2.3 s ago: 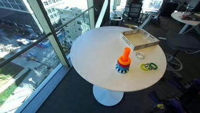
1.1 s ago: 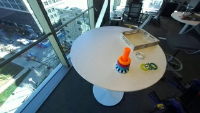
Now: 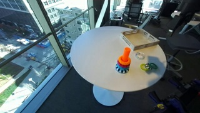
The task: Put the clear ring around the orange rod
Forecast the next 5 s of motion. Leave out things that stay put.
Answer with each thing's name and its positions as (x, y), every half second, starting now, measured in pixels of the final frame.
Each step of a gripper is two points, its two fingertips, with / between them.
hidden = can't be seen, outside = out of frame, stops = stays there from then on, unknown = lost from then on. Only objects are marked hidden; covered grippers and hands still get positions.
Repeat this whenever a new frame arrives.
gripper: (179, 32)/(170, 36) (172, 36)/(163, 41) (172, 37)/(163, 41) (171, 38)/(160, 42) (162, 39)/(152, 43) (155, 43)/(146, 47) (150, 45)/(142, 49) (146, 48)/(138, 51) (146, 48)/(138, 52) (147, 52)/(138, 55) (147, 53)/(138, 55)

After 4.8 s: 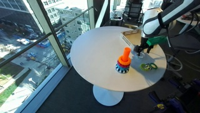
clear ring: (140, 56) (140, 56) (140, 56) (139, 56) (139, 55) (140, 52) (141, 48) (139, 45) (136, 41) (135, 41) (134, 44)
gripper: (148, 53)/(139, 56) (145, 53)/(136, 56) (143, 54)/(135, 56) (142, 55)/(134, 57) (141, 55)/(134, 57) (143, 52)/(135, 54) (143, 47)/(135, 49) (140, 43)/(132, 46) (137, 40)/(129, 43) (136, 39)/(128, 43) (133, 41)/(126, 46)

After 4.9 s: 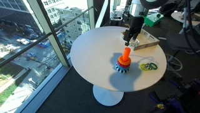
clear ring: (134, 43) (133, 46) (133, 48) (133, 48) (131, 48) (130, 48) (130, 50) (130, 52) (125, 58) stops
gripper: (134, 41)/(127, 45) (132, 44)/(126, 49) (133, 46)/(126, 51) (132, 46)/(126, 52) (131, 46)/(125, 52) (130, 45)/(124, 51) (130, 47)/(124, 53) (130, 48)/(124, 54) (131, 49)/(125, 56) (134, 49)/(127, 55) (136, 44)/(128, 50)

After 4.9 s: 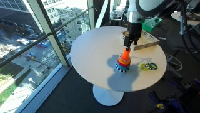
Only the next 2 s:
gripper: (135, 45)/(128, 51) (141, 40)/(132, 45) (152, 33)/(142, 38) (163, 28)/(153, 33) (163, 28)/(153, 33)

